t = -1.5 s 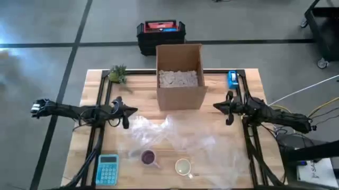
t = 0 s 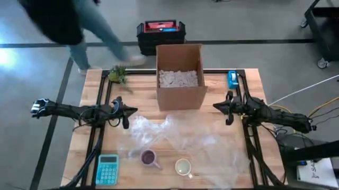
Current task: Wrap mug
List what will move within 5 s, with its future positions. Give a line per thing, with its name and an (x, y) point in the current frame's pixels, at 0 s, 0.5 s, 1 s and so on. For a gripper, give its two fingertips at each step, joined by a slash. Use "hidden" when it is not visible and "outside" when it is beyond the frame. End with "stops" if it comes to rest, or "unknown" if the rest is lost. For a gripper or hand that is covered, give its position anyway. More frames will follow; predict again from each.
left gripper: (138, 110)/(138, 109) (138, 110)/(138, 109) (138, 111)/(138, 110) (138, 107)/(138, 106) (140, 105)/(140, 104) (145, 116)/(145, 115) (139, 128)/(142, 125) (128, 132)/(132, 125) (134, 131)/(137, 127) (138, 130)/(139, 129) (135, 129)/(136, 126)
right gripper: (213, 106)/(213, 105) (213, 106)/(213, 105) (213, 106)/(213, 105) (213, 105)/(213, 104) (212, 104)/(212, 103) (205, 110)/(204, 107) (194, 124)/(193, 117) (205, 121)/(204, 117) (204, 121)/(204, 119) (203, 123)/(202, 121) (203, 124)/(202, 121)

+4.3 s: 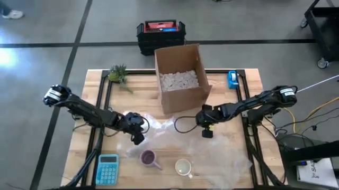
purple mug: (149, 158) (149, 158) (149, 158) (149, 158) (149, 158) (149, 158) (149, 158) (151, 153) (156, 140) (161, 130) (161, 131)
left gripper: (141, 131)/(143, 129) (132, 130)/(133, 128) (139, 128)/(141, 123) (133, 130)/(135, 127) (143, 127)/(144, 125) (146, 142)/(150, 138) (147, 153)/(151, 149) (151, 149)/(153, 146) (157, 137)/(158, 134) (160, 128)/(161, 125) (150, 129)/(152, 125)
right gripper: (200, 122)/(200, 120) (207, 123)/(206, 121) (198, 124)/(197, 119) (202, 123)/(202, 120) (202, 120)/(201, 117) (202, 120)/(201, 116) (202, 120)/(201, 117) (202, 120)/(201, 117) (202, 120)/(201, 117) (203, 120)/(202, 117) (207, 121)/(207, 116)

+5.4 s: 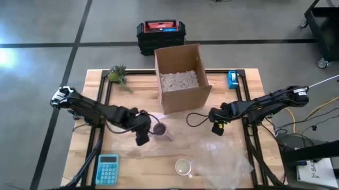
clear bubble wrap sheet: (166, 133) (166, 133) (164, 133) (159, 134) (156, 135) stops
left gripper: (142, 130)/(146, 125) (146, 131)/(148, 128) (152, 133)/(153, 131) (158, 134)/(159, 132) (159, 128)/(160, 127) (160, 130)/(161, 128) (161, 132)/(162, 130) (161, 134)/(162, 132) (160, 134)/(161, 132) (160, 134)/(161, 132) (160, 132)/(161, 130)
right gripper: (211, 121)/(211, 115) (202, 118)/(202, 115) (187, 124)/(186, 122) (168, 127)/(168, 126) (164, 131)/(163, 129) (165, 129)/(164, 127) (167, 127)/(166, 124) (168, 125)/(167, 122) (166, 128)/(166, 125) (165, 130)/(165, 127) (165, 130)/(164, 128)

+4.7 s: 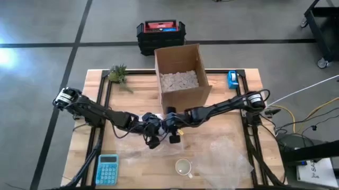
left gripper: (159, 135)/(160, 132) (160, 130)/(162, 128) (162, 132)/(163, 130) (161, 130)/(162, 128) (161, 127)/(162, 125) (163, 130)/(164, 128) (164, 132)/(165, 130) (164, 132)/(165, 130) (161, 133)/(163, 131) (163, 132)/(164, 130) (164, 131)/(165, 129)
right gripper: (165, 130)/(164, 128) (165, 130)/(164, 128) (168, 128)/(167, 126) (166, 129)/(166, 126) (164, 130)/(164, 127) (167, 129)/(166, 126) (176, 128)/(175, 125) (174, 129)/(173, 127) (167, 131)/(166, 129) stops

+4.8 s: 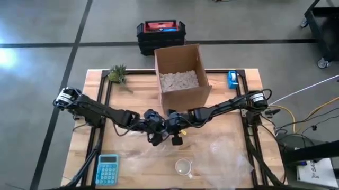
left gripper: (165, 130)/(166, 128) (163, 132)/(164, 130) (162, 130)/(163, 128) (160, 128)/(161, 125) (158, 126)/(160, 123) (161, 129)/(162, 126) (163, 132)/(164, 130) stops

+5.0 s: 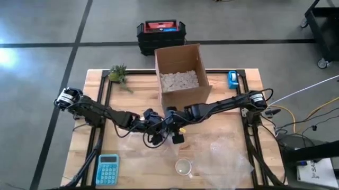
left gripper: (164, 131)/(165, 129) (163, 131)/(164, 129) (163, 131)/(164, 129) (163, 131)/(164, 129) (163, 131)/(164, 129) (163, 131)/(164, 129) (158, 129)/(160, 124) (148, 130)/(151, 124) (135, 133)/(140, 127) (129, 134)/(133, 130) (140, 131)/(141, 129)
right gripper: (167, 128)/(166, 126) (168, 128)/(167, 125) (168, 127)/(167, 125) (169, 127)/(168, 124) (168, 130)/(167, 128) (166, 134)/(165, 131) (167, 134)/(166, 132) (178, 128)/(177, 126) (191, 124)/(191, 121) (193, 125)/(193, 123) (182, 129)/(182, 127)

